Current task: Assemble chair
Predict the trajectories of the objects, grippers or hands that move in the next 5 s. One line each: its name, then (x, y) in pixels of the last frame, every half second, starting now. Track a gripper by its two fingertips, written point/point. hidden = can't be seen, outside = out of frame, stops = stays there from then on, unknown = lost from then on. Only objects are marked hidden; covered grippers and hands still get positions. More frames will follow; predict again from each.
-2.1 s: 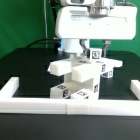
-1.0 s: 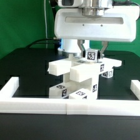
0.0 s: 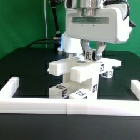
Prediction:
white cube nut with markers: (91, 55) (93, 55) (93, 55) stops
gripper: (88, 57)/(95, 59) (88, 57)/(98, 59) (86, 57)/(107, 59) (84, 57)/(109, 58) (83, 57)/(108, 58) (84, 58)/(103, 57) (88, 58)/(98, 58) (88, 57)/(99, 58) (89, 57)/(99, 58) (90, 57)/(98, 59) (87, 56)/(109, 58)

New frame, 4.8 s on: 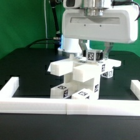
white cube nut with markers: (94, 56) (94, 56) (94, 56) (94, 56) (95, 56) (96, 56) (94, 56) (94, 56) (95, 57) (96, 57) (97, 57)
white chair assembly: (85, 75) (85, 75) (85, 75) (85, 75) (85, 75) (85, 75) (85, 76) (85, 76) (87, 76) stops
gripper: (89, 57)/(104, 59) (85, 56)/(110, 58) (84, 57)/(109, 57) (84, 57)/(105, 57) (90, 57)/(100, 57) (90, 57)/(100, 57) (89, 57)/(100, 58) (89, 57)/(99, 58) (92, 57)/(100, 59) (89, 56)/(105, 59) (85, 56)/(109, 59)

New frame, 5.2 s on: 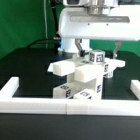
white cube nut with markers: (97, 57) (97, 57) (97, 57) (97, 57) (98, 57) (98, 57) (97, 58) (99, 58) (101, 58) stops
white chair assembly: (87, 76) (87, 76) (87, 76) (87, 76) (88, 76) (89, 76) (90, 76) (91, 76) (92, 76) stops
gripper: (85, 57)/(110, 59) (84, 57)/(110, 58) (85, 56)/(109, 57) (92, 57)/(102, 57) (92, 57)/(103, 57) (91, 57)/(102, 58) (93, 57)/(101, 58) (96, 57)/(102, 58) (93, 57)/(108, 60) (90, 57)/(112, 60) (89, 58)/(114, 59)

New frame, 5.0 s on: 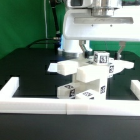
gripper: (89, 58)/(114, 59) (88, 58)/(113, 59) (95, 58)/(106, 59) (95, 58)/(106, 59) (95, 58)/(106, 59) (97, 58)/(106, 59) (99, 58)/(105, 60) (97, 58)/(109, 61) (94, 58)/(117, 60) (92, 58)/(118, 60) (91, 59)/(115, 59)

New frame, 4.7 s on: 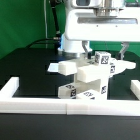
white cube nut with markers: (103, 59) (103, 59) (103, 59) (103, 59) (102, 59) (103, 59) (104, 59) (105, 59) stops
white chair assembly: (94, 77) (94, 77) (94, 77) (94, 77) (95, 77) (96, 77) (97, 77) stops
gripper: (91, 59)/(117, 59) (94, 59)/(112, 59) (97, 59)/(109, 59) (97, 59)/(109, 59) (98, 59)/(109, 60) (100, 59)/(109, 60) (102, 59)/(108, 60) (102, 58)/(110, 61) (100, 58)/(117, 61) (98, 58)/(122, 60) (96, 58)/(122, 60)

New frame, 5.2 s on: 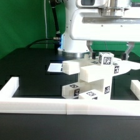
white cube nut with markers: (106, 59) (106, 59) (106, 59) (106, 59) (107, 59) (108, 59) (109, 59) (110, 60) stops
white chair assembly: (98, 77) (98, 77) (98, 77) (99, 77) (100, 77) (101, 77) (102, 77) (102, 77) stops
gripper: (96, 59)/(122, 60) (95, 59)/(119, 59) (101, 59)/(112, 59) (101, 59)/(113, 59) (102, 58)/(113, 60) (103, 58)/(113, 60) (106, 58)/(113, 60) (104, 58)/(118, 60) (102, 57)/(124, 60) (100, 58)/(126, 60) (98, 58)/(124, 59)

